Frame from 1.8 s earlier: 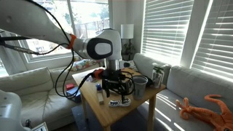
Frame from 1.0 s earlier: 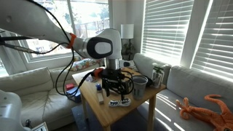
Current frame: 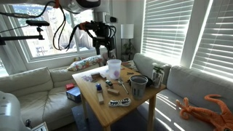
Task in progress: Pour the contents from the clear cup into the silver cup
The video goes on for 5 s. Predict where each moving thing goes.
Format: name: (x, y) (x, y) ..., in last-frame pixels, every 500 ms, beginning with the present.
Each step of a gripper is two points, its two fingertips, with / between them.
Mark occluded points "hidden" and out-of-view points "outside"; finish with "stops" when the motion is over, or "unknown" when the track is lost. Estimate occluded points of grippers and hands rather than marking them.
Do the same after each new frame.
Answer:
clear plastic cup: (114, 70) (114, 70) (114, 70) (114, 70) (114, 70) (115, 69) (115, 69) (121, 62) (122, 60) (125, 60) (127, 60)
small purple ball: (116, 73) (116, 73) (116, 73) (116, 73) (116, 73) (114, 74) (113, 74) (122, 69) (124, 67) stops
gripper: (110, 57)/(100, 55) (111, 56)/(101, 54) (109, 55)/(101, 52) (111, 57)/(104, 54) (111, 63)/(105, 60) (110, 64)/(108, 63) (112, 62)/(112, 62) (117, 55)/(117, 55) (118, 54)/(117, 54) (120, 54)/(119, 53) (122, 55)/(122, 55)

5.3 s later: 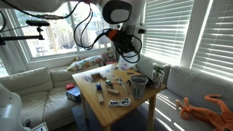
clear plastic cup: (127, 60) (126, 58) (126, 59) (125, 62) (123, 64) (124, 64) (125, 65) (127, 65) (127, 66) stops
gripper: (122, 56)/(122, 55) (122, 54)/(121, 54) (121, 56)/(121, 56) (122, 60)/(122, 59) (121, 60)/(120, 60) (122, 63)/(122, 62) (123, 62)/(123, 62) (124, 63)/(124, 63) (125, 64)/(124, 63) (125, 65)/(124, 64) (126, 67)/(125, 67)

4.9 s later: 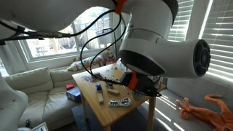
clear plastic cup: (129, 67) (130, 67) (131, 66) (131, 65) (130, 65) (128, 59) (125, 52) (123, 50) (121, 52) (121, 55) (121, 58)
gripper: (126, 67)/(125, 66) (127, 68)/(126, 68) (128, 69)/(127, 69) (128, 69)/(127, 69) (127, 69)/(126, 69) (126, 62)/(126, 62) (122, 51)/(121, 51) (118, 45)/(117, 45) (115, 48)/(114, 48) (115, 51)/(114, 51) (115, 53)/(115, 53)

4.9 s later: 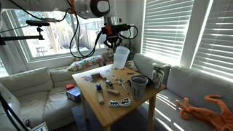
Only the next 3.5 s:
clear plastic cup: (121, 57) (120, 58) (119, 62) (117, 65) (117, 68) stops
gripper: (115, 53)/(115, 53) (115, 53)/(114, 54) (111, 57)/(111, 57) (113, 62)/(113, 62) (113, 63)/(112, 63) (117, 57)/(111, 59) (121, 46)/(109, 49) (119, 46)/(107, 47)

